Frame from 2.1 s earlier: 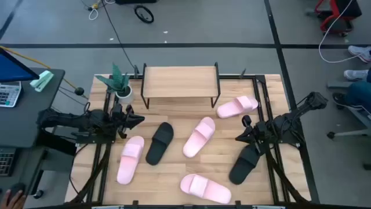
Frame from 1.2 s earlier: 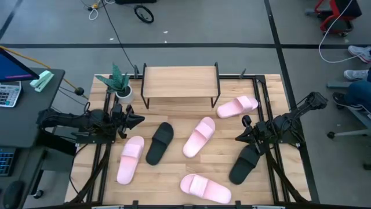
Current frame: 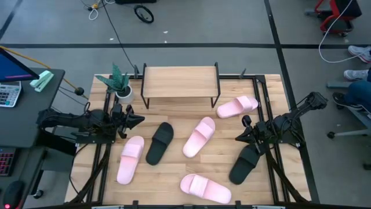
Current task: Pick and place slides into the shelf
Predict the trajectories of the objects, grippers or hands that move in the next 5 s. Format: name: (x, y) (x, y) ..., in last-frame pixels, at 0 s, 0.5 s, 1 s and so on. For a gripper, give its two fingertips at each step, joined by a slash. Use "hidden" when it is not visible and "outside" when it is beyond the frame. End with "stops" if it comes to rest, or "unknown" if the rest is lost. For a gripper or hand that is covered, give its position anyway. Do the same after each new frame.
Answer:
robot's left gripper: (144, 118)/(144, 119) (144, 118)/(144, 119) (144, 113)/(144, 114) (145, 118)/(145, 118) (144, 126)/(144, 127) (141, 115)/(140, 122) (144, 108)/(145, 113) (148, 103)/(149, 109) stops
robot's right gripper: (235, 140)/(235, 139) (235, 140)/(235, 139) (235, 140)/(235, 139) (235, 140)/(235, 139) (235, 140)/(235, 139) (235, 139)/(235, 139) (242, 112)/(242, 112) (227, 110)/(228, 108) (201, 134)/(202, 128) stops

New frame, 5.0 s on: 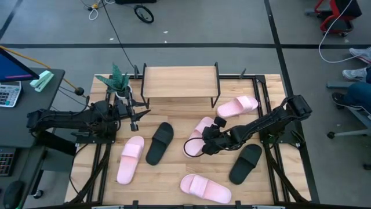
pink slide sandal: (199, 137) (200, 137) (202, 136) (202, 135) (195, 126) (202, 82) (207, 79) stops
robot's right gripper: (202, 134)/(204, 129) (203, 136)/(205, 131) (208, 132)/(210, 127) (209, 128)/(209, 128) (200, 111)/(200, 110) (209, 72)/(209, 72) (213, 70)/(213, 70) (213, 72)/(215, 69) (212, 72)/(216, 68) (207, 79)/(211, 75) (205, 94)/(209, 89)

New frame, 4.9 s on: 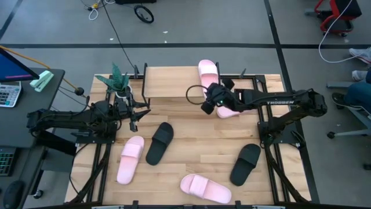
pink slide sandal: (130, 160) (130, 160) (130, 160) (130, 160) (130, 160) (130, 160) (130, 160) (127, 161) (123, 158) (128, 151) (144, 136)
robot's left gripper: (150, 105)/(151, 110) (150, 105)/(151, 110) (148, 103)/(149, 108) (155, 115)/(155, 120) (156, 137)/(155, 141) (155, 159)/(154, 162) (144, 149)/(142, 156) (134, 159)/(132, 167) (126, 147)/(125, 154) (124, 141)/(125, 148) (133, 147)/(133, 147)
robot's right gripper: (205, 93)/(208, 88) (209, 94)/(212, 91) (208, 85)/(211, 83) (197, 116)/(199, 112) (195, 119)/(196, 116) (198, 125)/(199, 122) (199, 134)/(200, 130) stops

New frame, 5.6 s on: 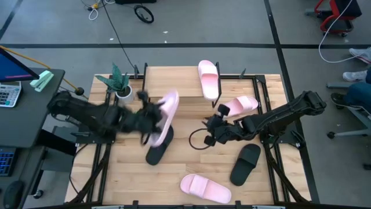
pink slide sandal: (164, 118) (189, 88) (187, 81) (186, 79) (185, 78) (185, 80) (185, 80) (185, 80) (190, 78) stops
robot's left gripper: (165, 101)/(165, 102) (189, 75)/(189, 75) (186, 67)/(187, 69) (187, 66)/(188, 70) (189, 67)/(192, 76) (179, 72)/(181, 77) (170, 73)/(170, 73) (172, 77)/(172, 77) (181, 74)/(181, 74) (181, 75)/(181, 75) (184, 80)/(184, 81)
robot's right gripper: (202, 121)/(204, 118) (219, 121)/(221, 118) (219, 124)/(221, 121) (218, 125)/(220, 121) (219, 125)/(220, 122) (219, 125)/(220, 122) (217, 127)/(219, 124) (217, 127)/(219, 124) (217, 127)/(219, 124) (217, 127)/(219, 124) (220, 126)/(221, 123)

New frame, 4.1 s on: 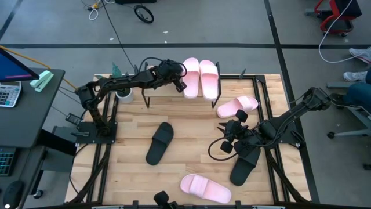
robot's left gripper: (181, 74)/(181, 74) (182, 76)/(182, 76) (185, 88)/(185, 90) (186, 142)/(185, 147) (181, 148)/(180, 152) (172, 134)/(170, 140) (170, 132)/(169, 138) stops
robot's right gripper: (217, 127)/(219, 124) (217, 127)/(219, 124) (222, 124)/(223, 121) (225, 123)/(227, 121) (213, 157)/(214, 154) (202, 175)/(202, 171) (207, 186)/(205, 179) (207, 179)/(205, 173) (204, 181)/(202, 175) (201, 179)/(198, 173) (202, 184)/(198, 179)

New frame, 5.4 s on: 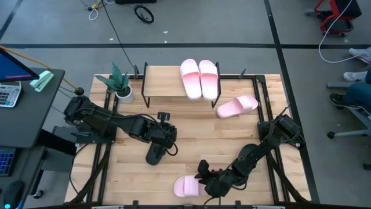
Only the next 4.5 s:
pink slide sandal: (198, 185) (198, 185) (196, 149) (187, 105) (167, 83) (168, 76) (172, 74) (173, 77) (173, 81) (173, 82)
robot's left gripper: (171, 130)/(171, 134) (171, 129)/(171, 133) (163, 125)/(163, 126) (145, 98)/(145, 99) (141, 95)/(142, 96) (140, 96)/(140, 96) stops
robot's right gripper: (198, 183)/(195, 178) (194, 178)/(192, 174) (197, 145)/(197, 144) (196, 91)/(197, 91) (174, 74)/(174, 73) (177, 66)/(178, 66) (182, 66)/(183, 66) (179, 69)/(182, 68) (176, 72)/(180, 71) (174, 77)/(178, 75)

